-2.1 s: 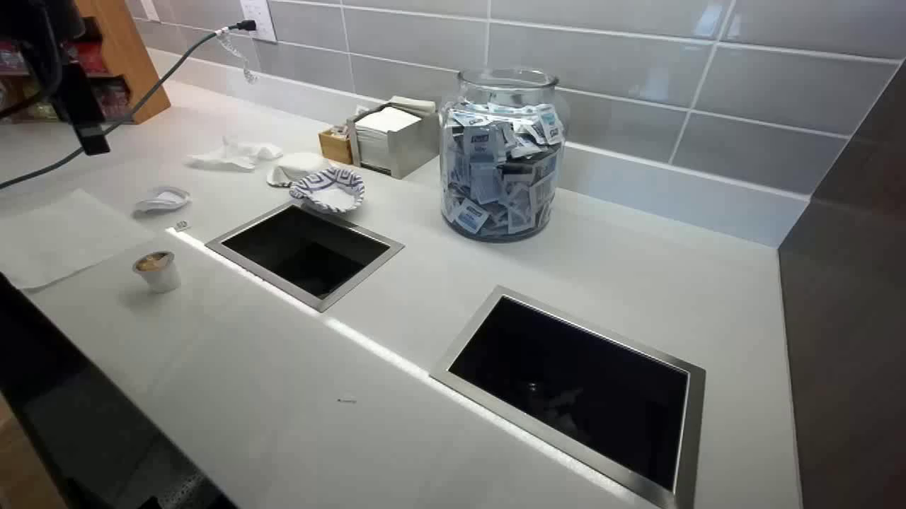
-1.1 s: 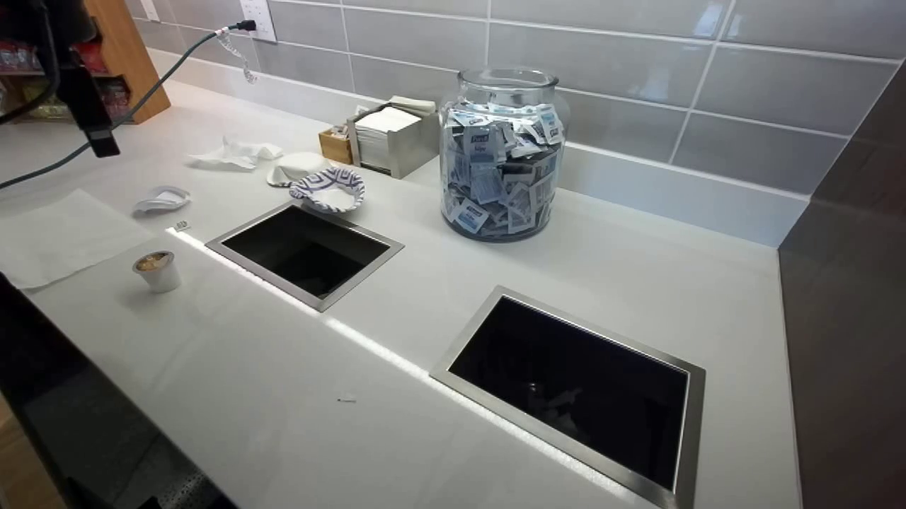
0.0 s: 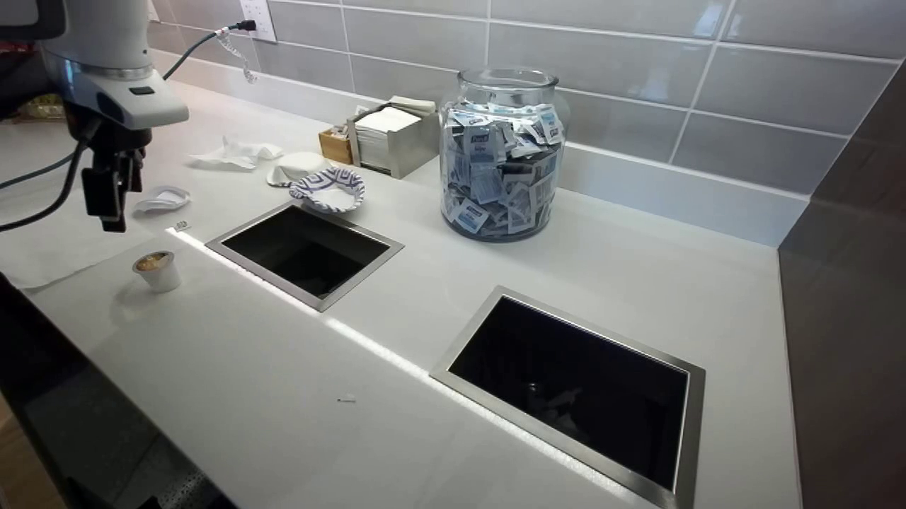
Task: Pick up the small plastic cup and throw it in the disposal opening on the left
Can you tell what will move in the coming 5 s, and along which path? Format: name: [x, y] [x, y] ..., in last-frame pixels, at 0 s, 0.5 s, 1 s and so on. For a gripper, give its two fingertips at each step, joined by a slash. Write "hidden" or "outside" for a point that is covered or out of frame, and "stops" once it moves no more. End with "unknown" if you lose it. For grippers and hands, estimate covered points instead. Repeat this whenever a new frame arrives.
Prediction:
gripper: [118, 230]/[133, 193] [107, 258]/[131, 224] [118, 267]/[140, 235] [162, 265]/[176, 232] [170, 264]/[183, 229] [158, 270]/[175, 234] [138, 280]/[161, 244] [138, 283]/[161, 246] [144, 285]/[164, 250] [152, 286]/[168, 251] [159, 282]/[173, 243]

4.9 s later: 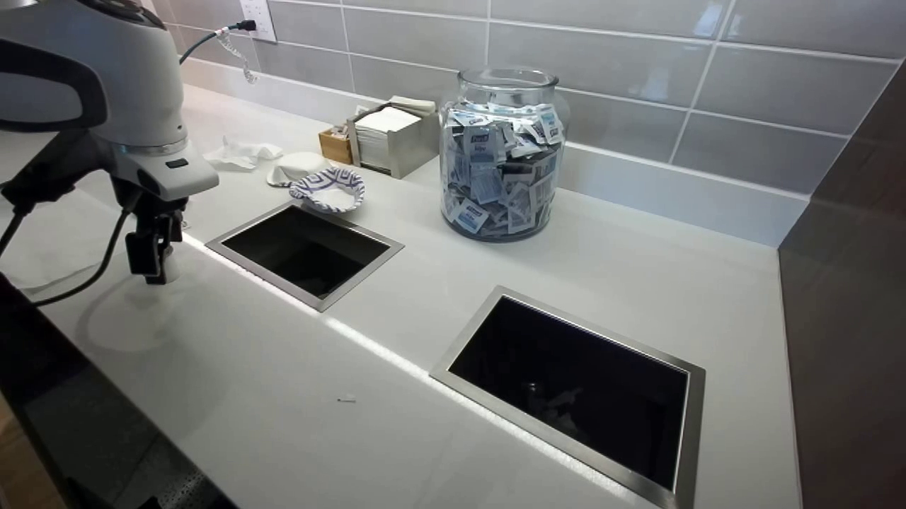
small white plastic cup: [159, 264] [159, 264] [159, 264] [159, 265] [159, 267] [158, 259] [158, 262] [154, 281] stops
gripper: [158, 282]/[173, 244] [159, 282]/[174, 243] [150, 288]/[169, 250] [141, 293]/[168, 257] [153, 286]/[166, 268] [158, 280]/[162, 275] [159, 281]/[165, 273] [153, 286]/[178, 257] [153, 285]/[184, 251] [159, 275]/[188, 243] [130, 292]/[168, 260]

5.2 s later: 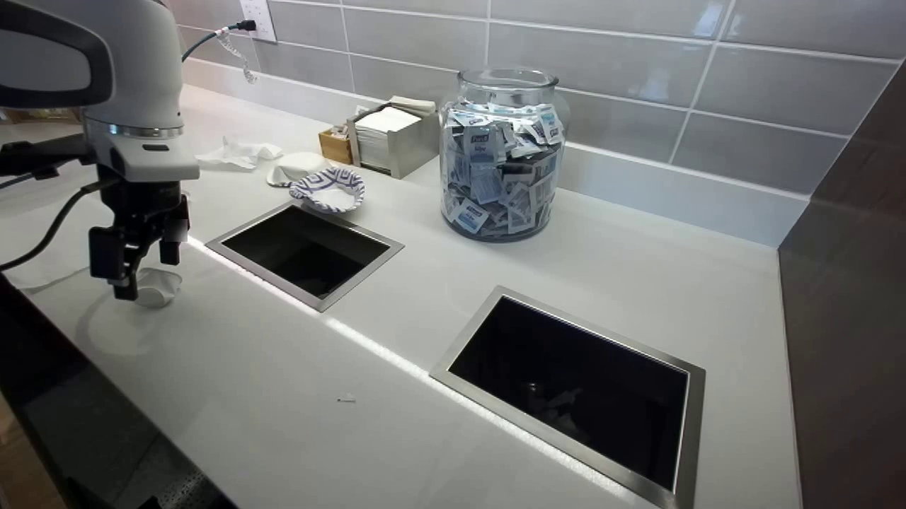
small white plastic cup: [157, 287] [157, 287] [157, 287] [157, 288] [159, 286] [163, 281] [167, 274] [198, 238] [229, 201] [263, 197] [319, 297]
gripper: [130, 297]/[169, 265] [152, 294]/[185, 260] [149, 302]/[183, 268] [145, 308]/[179, 275] [141, 311]/[172, 277] [153, 301]/[169, 282] [157, 296]/[167, 284] [185, 267]/[185, 267] [234, 231]/[234, 231] [266, 221]/[272, 209] [273, 218]/[284, 195]

